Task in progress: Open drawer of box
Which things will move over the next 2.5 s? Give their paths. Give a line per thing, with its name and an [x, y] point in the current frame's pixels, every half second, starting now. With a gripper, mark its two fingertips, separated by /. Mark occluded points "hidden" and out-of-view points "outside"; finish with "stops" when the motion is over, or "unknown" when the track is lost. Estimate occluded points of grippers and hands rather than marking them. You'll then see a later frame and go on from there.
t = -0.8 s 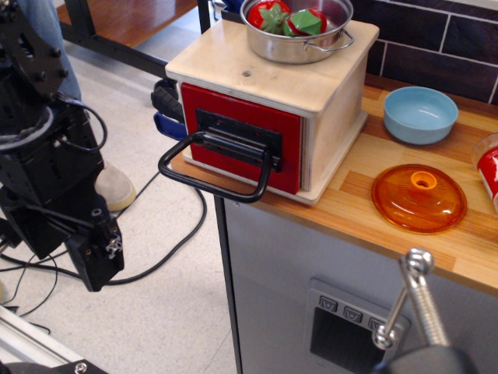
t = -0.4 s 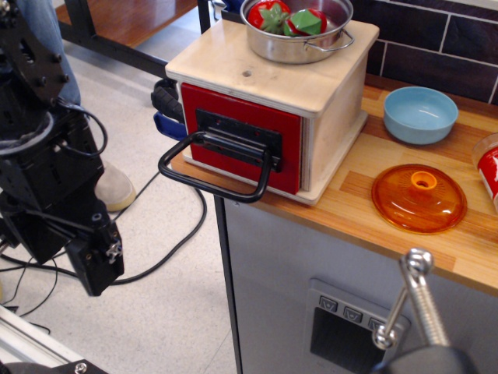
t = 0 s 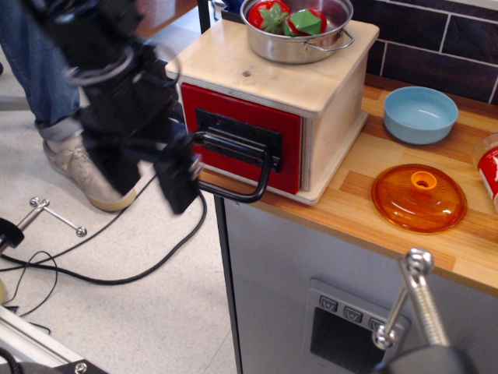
red drawer with black handle: [238, 142] [238, 142] [238, 142] [240, 140] [236, 143] [227, 154]
black robot gripper: [123, 194]/[178, 213] [167, 164]/[224, 180] [191, 153]/[247, 168] [187, 167]/[244, 182] [176, 178]/[234, 196] [160, 197]/[217, 217]

